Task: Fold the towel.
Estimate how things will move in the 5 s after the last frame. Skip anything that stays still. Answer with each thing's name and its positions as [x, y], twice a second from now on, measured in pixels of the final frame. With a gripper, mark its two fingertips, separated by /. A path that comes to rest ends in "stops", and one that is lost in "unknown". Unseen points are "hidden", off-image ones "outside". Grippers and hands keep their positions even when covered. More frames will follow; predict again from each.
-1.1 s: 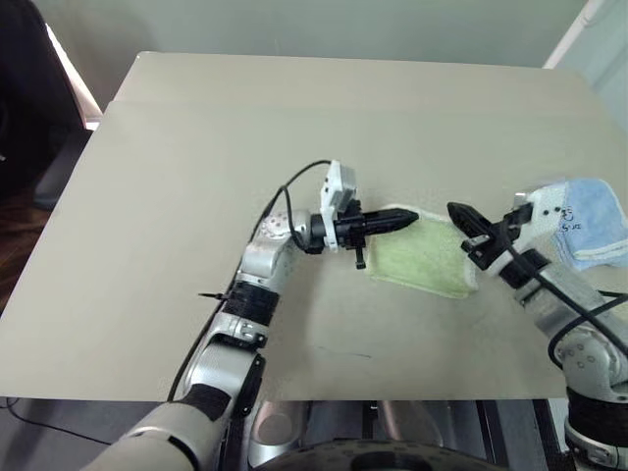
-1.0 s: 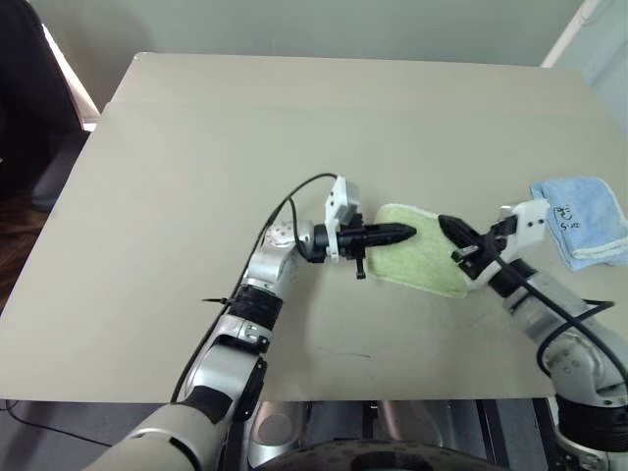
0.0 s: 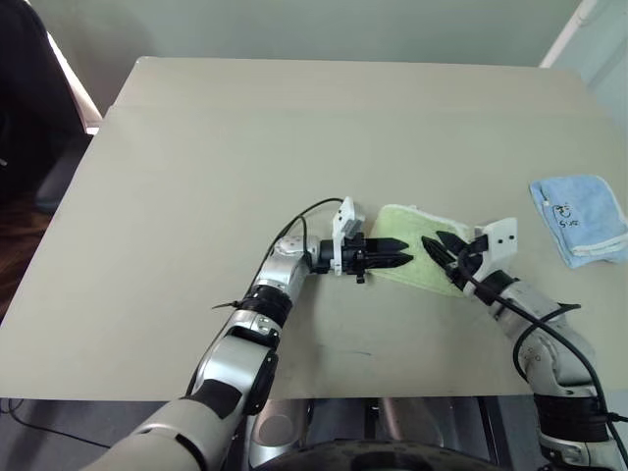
green towel: [421, 250] [427, 253] [434, 257] [442, 260] [470, 271] [482, 274] [482, 272] [411, 215] [303, 157] [227, 137] [201, 146]
left gripper: [409, 245]/[414, 257] [412, 239]/[412, 255] [414, 242]/[404, 258] [415, 246]/[396, 260] [455, 260]/[432, 272] [453, 272]/[449, 273] [453, 267]/[450, 268] [383, 206]/[380, 209] [275, 153]/[273, 156] [211, 142]/[211, 145] [198, 155]/[198, 158]
right gripper: [421, 235]/[436, 232] [431, 234]/[456, 225] [445, 240]/[474, 230] [459, 246]/[493, 235] [478, 247]/[513, 237] [496, 270]/[533, 255] [496, 269]/[532, 254] [491, 262]/[527, 248] [477, 251]/[509, 234] [460, 244]/[489, 225] [455, 246]/[483, 226]

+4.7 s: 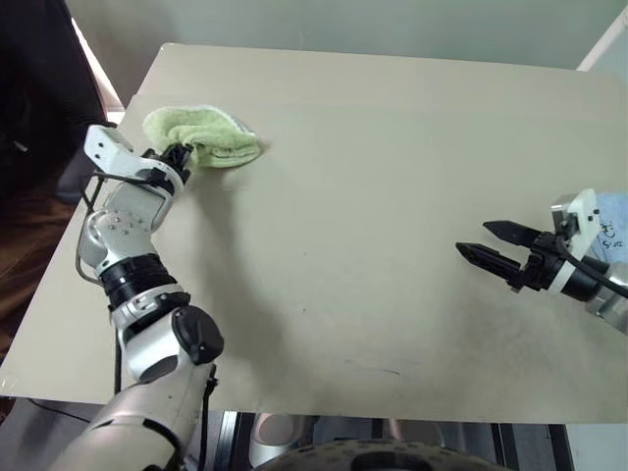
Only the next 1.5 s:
green towel: [201, 136] [200, 152] [200, 167] [199, 177]
left gripper: [191, 146]/[192, 149] [202, 161]/[202, 164] [212, 175]/[211, 179] [223, 178]/[216, 189]
right gripper: [455, 243]/[483, 224] [455, 248]/[482, 228] [455, 253]/[482, 232] [455, 257]/[482, 235]

